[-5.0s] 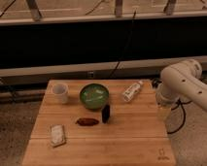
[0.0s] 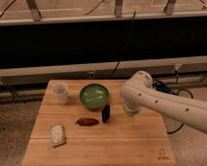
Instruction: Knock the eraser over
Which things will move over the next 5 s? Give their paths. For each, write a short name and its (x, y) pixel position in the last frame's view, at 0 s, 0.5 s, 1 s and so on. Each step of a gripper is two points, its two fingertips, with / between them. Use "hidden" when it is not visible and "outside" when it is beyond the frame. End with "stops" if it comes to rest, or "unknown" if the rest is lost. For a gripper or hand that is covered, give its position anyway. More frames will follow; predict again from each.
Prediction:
robot's right gripper: (129, 123)/(125, 111) (122, 117)/(121, 115) (116, 116)/(115, 114) (112, 115)/(112, 114) (108, 115)/(108, 114) (106, 116)/(105, 114) (104, 116)/(104, 115) (103, 117)/(102, 116) (101, 117)/(101, 116) (100, 118)/(99, 117) (98, 119)/(98, 118)

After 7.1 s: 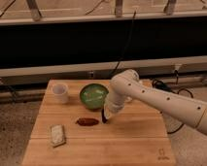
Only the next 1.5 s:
black eraser: (105, 114) (105, 114) (104, 113) (99, 115)
robot's right gripper: (107, 118)/(106, 117) (108, 117)/(108, 116) (108, 115)/(107, 114) (103, 114)/(103, 112)

